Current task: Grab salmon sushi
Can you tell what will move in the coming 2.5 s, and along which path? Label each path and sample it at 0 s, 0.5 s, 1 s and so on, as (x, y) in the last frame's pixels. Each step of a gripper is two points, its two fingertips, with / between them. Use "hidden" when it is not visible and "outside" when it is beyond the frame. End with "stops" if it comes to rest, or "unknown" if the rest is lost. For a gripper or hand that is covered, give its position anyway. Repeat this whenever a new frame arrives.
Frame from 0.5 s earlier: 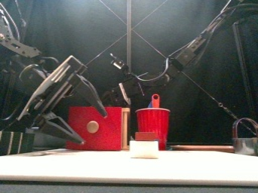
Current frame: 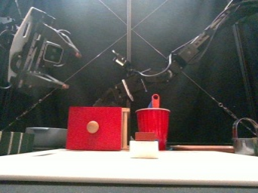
left gripper: (79, 56)/(67, 87) (81, 53)/(74, 78) (82, 50)/(80, 69) (82, 50)/(83, 65) (81, 52)/(83, 66) (81, 54)/(83, 66)
right gripper: (93, 107)/(96, 108) (122, 98)/(123, 98) (152, 88)/(151, 87) (167, 80)/(167, 84) (160, 73)/(167, 91) (156, 70)/(167, 95)

